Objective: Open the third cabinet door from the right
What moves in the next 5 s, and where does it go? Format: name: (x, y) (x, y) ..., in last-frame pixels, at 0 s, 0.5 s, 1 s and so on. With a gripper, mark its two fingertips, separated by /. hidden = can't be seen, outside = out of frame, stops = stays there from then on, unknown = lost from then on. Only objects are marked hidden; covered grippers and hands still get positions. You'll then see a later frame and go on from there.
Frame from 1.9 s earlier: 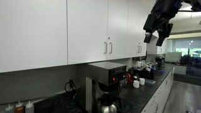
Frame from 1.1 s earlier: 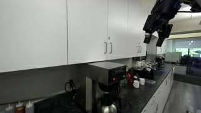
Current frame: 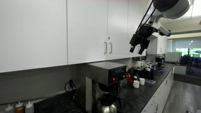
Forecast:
gripper: (139, 54)/(132, 52) (130, 49)/(123, 47) (126, 47)/(120, 46) (126, 47)/(120, 46) (126, 46)/(120, 44) (123, 44)/(118, 43) (120, 44)/(114, 43) (117, 45)/(111, 44) (115, 45)/(109, 45) (115, 46)/(110, 45) (115, 47)/(109, 47)

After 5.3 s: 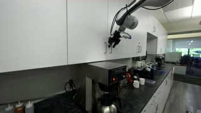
white cabinet door with metal handle: (118, 28) (118, 28) (118, 28) (118, 28) (119, 29) (121, 29) (122, 29) (124, 29) (127, 30) (131, 30) (134, 30)
gripper: (113, 48)/(109, 47) (111, 47)/(110, 47) (111, 47)/(111, 47) (112, 47)/(112, 47) (115, 47)/(115, 47) (119, 47)/(118, 47) (122, 48)/(121, 47) (125, 48)/(125, 48) (129, 48)/(129, 48) (136, 48)/(137, 48) (142, 48)/(143, 48)

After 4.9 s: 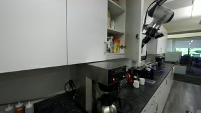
gripper: (141, 48)/(142, 48) (143, 48)/(144, 48) (143, 47)/(144, 47) (144, 38)/(147, 35) (145, 35)/(149, 30) (147, 35)/(150, 29) (147, 35)/(150, 29) (147, 35)/(150, 29) (155, 34)/(158, 29) (167, 28)/(172, 24) (172, 24)/(178, 19)

